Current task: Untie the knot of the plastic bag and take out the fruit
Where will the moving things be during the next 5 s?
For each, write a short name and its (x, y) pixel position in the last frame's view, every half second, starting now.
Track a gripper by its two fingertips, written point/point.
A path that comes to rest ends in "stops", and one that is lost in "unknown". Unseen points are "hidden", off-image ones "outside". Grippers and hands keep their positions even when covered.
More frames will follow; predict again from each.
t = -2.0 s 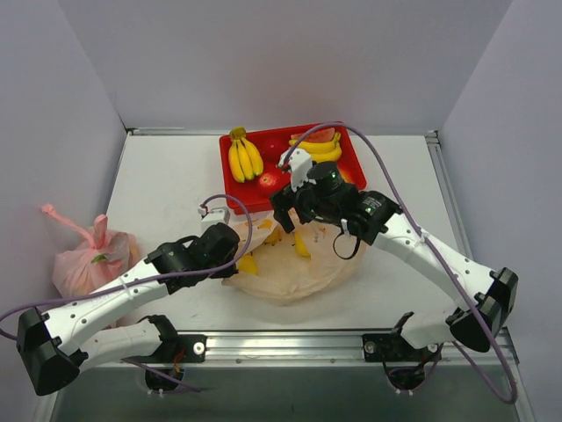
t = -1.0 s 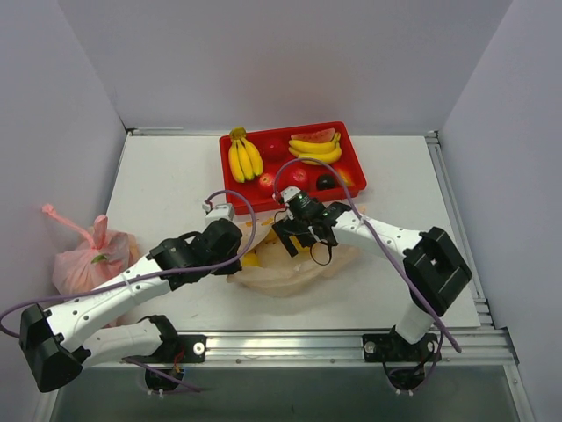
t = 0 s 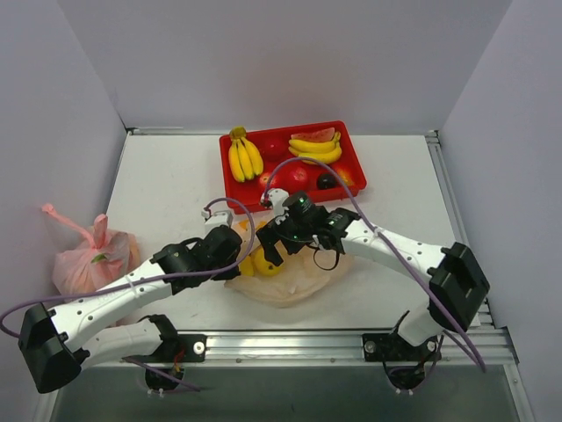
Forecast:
translucent beige plastic bag: (290, 259) (290, 259) (286, 257) (286, 254) (285, 253) (286, 251) (286, 251) (282, 242) (295, 252) (296, 261) (308, 266)
round yellow lemon: (268, 261) (267, 254) (263, 250) (264, 249) (264, 245) (286, 175) (287, 175) (292, 185) stops
yellow pear: (245, 265) (245, 265) (244, 264) (243, 263) (242, 263) (241, 264) (241, 264) (254, 235) (268, 263) (299, 263) (306, 271)
robot's left gripper: (236, 269)/(236, 269) (236, 268)/(236, 268) (235, 267)/(235, 267) (235, 266)/(235, 266) (234, 266)/(234, 266) (231, 269)/(231, 269) (230, 269)/(230, 269) (234, 242)/(234, 242) (258, 244)/(258, 244) (225, 269)/(236, 268) (237, 269)/(266, 266)
robot's right gripper: (266, 258)/(288, 238) (264, 263)/(282, 253) (264, 251)/(284, 238) (253, 253)/(276, 241) (260, 253)/(276, 239) (279, 179)/(298, 169) (276, 168)/(303, 160) (295, 217)/(324, 206) (307, 231)/(336, 220) (276, 260)/(300, 244) (285, 266)/(312, 251)

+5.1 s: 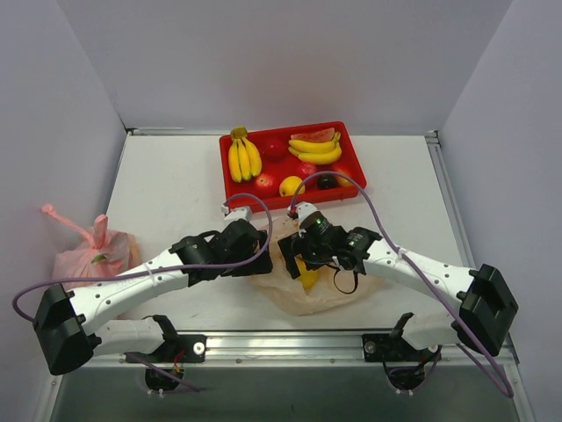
translucent beige plastic bag: (312, 267) (310, 266) (307, 266) (307, 266) (302, 255) (296, 260) stops
yellow pear: (307, 273) (306, 273) (301, 268) (299, 265) (289, 250) (289, 229) (308, 174) (292, 163) (274, 167) stops
small yellow-orange fruit: hidden hidden hidden hidden (269, 236) (268, 238) (294, 254) stops
robot's left gripper: (243, 268)/(271, 266) (255, 267)/(265, 266) (259, 264)/(259, 264) (256, 260)/(256, 260) (244, 238)/(244, 238) (225, 248)/(225, 248) (223, 260)/(223, 260) (224, 261)/(224, 261) (226, 262)/(226, 262) (228, 261)/(228, 261) (236, 259)/(236, 259)
robot's right gripper: (288, 268)/(316, 253) (290, 271)/(318, 259) (290, 280)/(317, 266) (299, 287)/(314, 278) (285, 267)/(303, 254) (284, 254)/(299, 236) (301, 190)/(321, 182) (282, 171)/(308, 164) (279, 198)/(305, 187) (276, 268)/(301, 257) (280, 247)/(308, 244)

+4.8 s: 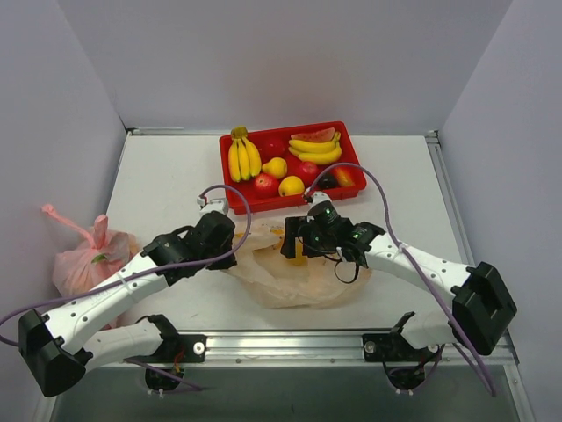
translucent beige plastic bag: (295, 266) (293, 260) (292, 260) (290, 258) (291, 257) (292, 257) (292, 256) (289, 252) (286, 249) (285, 247) (289, 252)
small yellow-orange fruit: (297, 254) (291, 246) (290, 241) (285, 239) (310, 182) (329, 161) (327, 165) (326, 167) stops
robot's left gripper: (233, 258)/(233, 258) (240, 264)/(240, 264) (236, 269)/(236, 269) (230, 263)/(230, 263) (227, 260)/(227, 260) (225, 261)/(225, 261) (217, 261)/(236, 261) (219, 242)/(250, 245) (222, 230)/(249, 236) (235, 213)/(235, 213) (253, 202)/(253, 202)
robot's right gripper: (282, 252)/(309, 248) (277, 248)/(305, 245) (281, 248)/(298, 245) (274, 250)/(287, 241) (298, 179)/(314, 174) (322, 162)/(339, 164) (317, 162)/(346, 165) (321, 183)/(352, 182) (329, 219)/(358, 216) (329, 234)/(357, 230) (329, 237)/(357, 232)

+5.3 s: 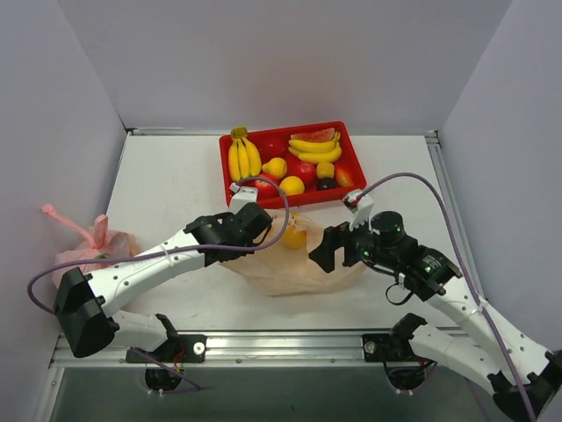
translucent beige plastic bag: (292, 255) (286, 259) (283, 256) (281, 254) (281, 255) (281, 256) (281, 263) (281, 280) (279, 280) (284, 273) (312, 270)
peach with green leaf: (294, 236) (294, 243) (291, 246) (289, 244) (289, 241) (284, 237) (281, 214) (280, 165) (285, 157) (290, 150) (289, 149)
robot's left gripper: (240, 242)/(240, 242) (240, 257)/(240, 257) (240, 258)/(240, 258) (238, 258)/(238, 258) (233, 257)/(233, 257) (221, 245)/(221, 245) (225, 249)/(225, 249) (227, 266)/(227, 266) (226, 265)/(226, 265) (228, 257)/(228, 257) (266, 242)/(266, 242)
robot's right gripper: (310, 254)/(335, 240) (286, 262)/(311, 244) (275, 248)/(296, 225) (281, 258)/(293, 242) (275, 252)/(288, 234) (277, 267)/(285, 247) (292, 214)/(304, 198) (271, 183)/(287, 174) (276, 160)/(302, 153) (290, 170)/(319, 164) (335, 178)/(371, 171)

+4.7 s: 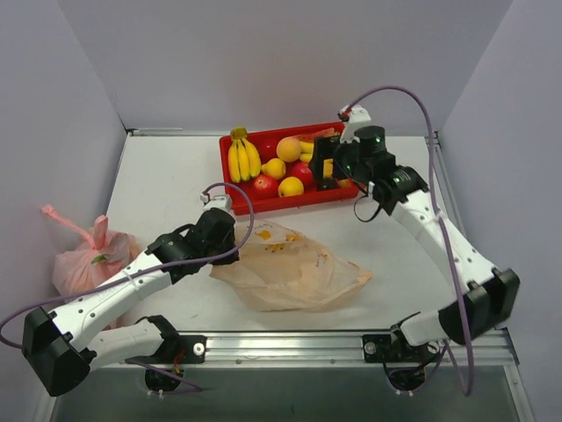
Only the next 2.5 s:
translucent beige plastic bag: (288, 269) (332, 270) (341, 270) stops
robot's left gripper: (236, 251)/(236, 251) (285, 239)/(292, 239) (230, 219)/(262, 221) (155, 227)/(188, 224) (153, 240)/(186, 236) (153, 241)/(185, 236)
robot's right gripper: (310, 164)/(343, 158) (353, 194)/(390, 188) (398, 213)/(440, 213) (419, 236)/(461, 240) (413, 239)/(455, 242) (413, 239)/(455, 242)

